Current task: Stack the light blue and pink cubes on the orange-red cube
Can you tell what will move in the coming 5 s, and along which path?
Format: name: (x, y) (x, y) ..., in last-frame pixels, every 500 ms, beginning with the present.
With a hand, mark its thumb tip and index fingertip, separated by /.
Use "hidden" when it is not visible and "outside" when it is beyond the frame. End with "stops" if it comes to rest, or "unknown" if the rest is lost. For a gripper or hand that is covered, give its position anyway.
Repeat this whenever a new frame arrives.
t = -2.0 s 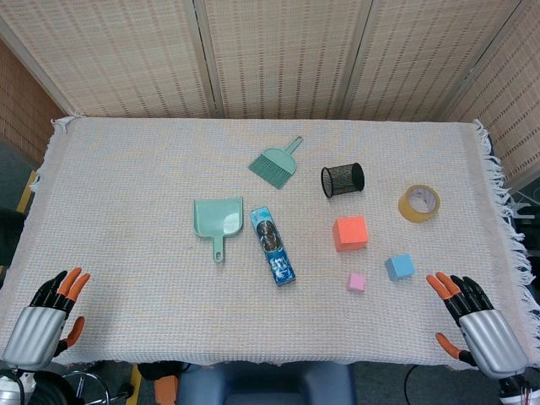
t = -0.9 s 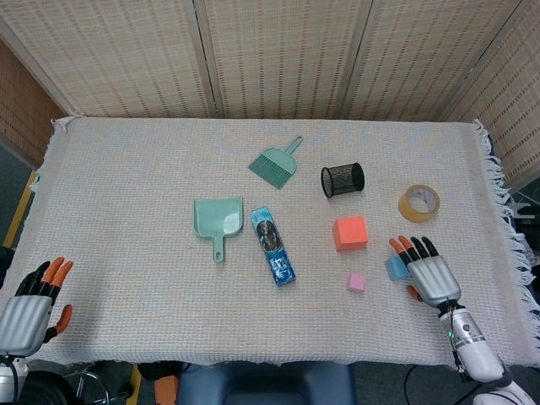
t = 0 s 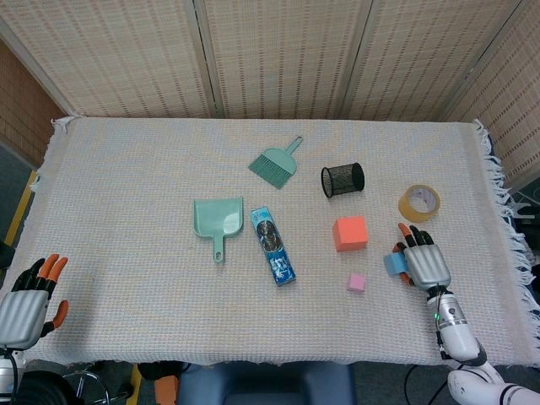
light blue cube: (397, 263) (393, 251) (369, 233) (359, 229) (357, 229) (359, 229) (359, 227) stops
right robot hand: (402, 274)/(394, 250) (398, 262)/(390, 237) (374, 245)/(366, 220) (364, 241)/(356, 215) (362, 240)/(354, 216) (363, 241)/(355, 215) (363, 239)/(355, 213) (360, 239)/(352, 210) (360, 240)/(350, 195) (374, 254)/(365, 207) (388, 290)/(381, 255)

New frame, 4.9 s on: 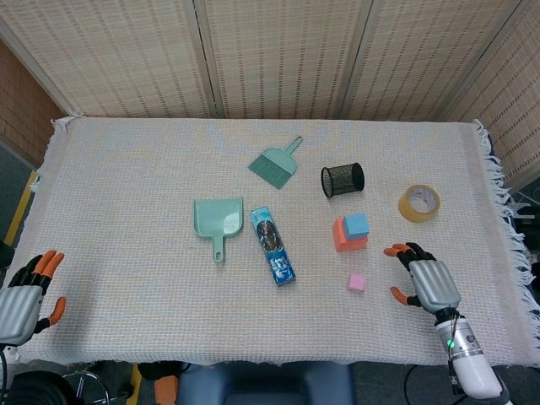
pink cube: (356, 283) (356, 283) (356, 283) (356, 282) (369, 276) (375, 260) (361, 228) (361, 220) stops
right robot hand: (392, 289)/(385, 251) (372, 295)/(366, 267) (363, 295)/(359, 270) (357, 292)/(355, 272) (369, 285)/(367, 267) (375, 270)/(370, 251) (364, 237)/(358, 219) (364, 230)/(359, 212) (366, 229)/(360, 212) (364, 230)/(359, 213) (364, 231)/(354, 202)

